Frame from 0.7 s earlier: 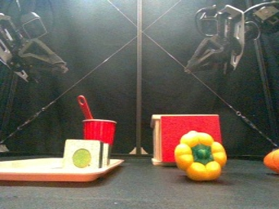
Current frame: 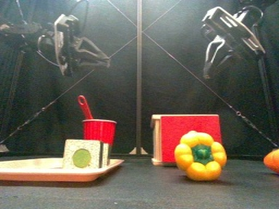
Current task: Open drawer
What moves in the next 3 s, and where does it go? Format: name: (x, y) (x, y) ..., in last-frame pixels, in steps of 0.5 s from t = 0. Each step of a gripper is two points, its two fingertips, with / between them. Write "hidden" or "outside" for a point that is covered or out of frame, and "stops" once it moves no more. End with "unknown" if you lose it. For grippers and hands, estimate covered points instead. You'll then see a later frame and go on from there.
left gripper: (109, 66)/(109, 63) (136, 94)/(137, 91) (158, 106)/(160, 103) (167, 118)/(169, 115) stops
right gripper: (205, 77)/(207, 78) (194, 86)/(202, 90) (188, 106)/(208, 113) (187, 117)/(209, 122) (182, 129)/(205, 133) (182, 136)/(207, 139) (187, 138)/(203, 140)

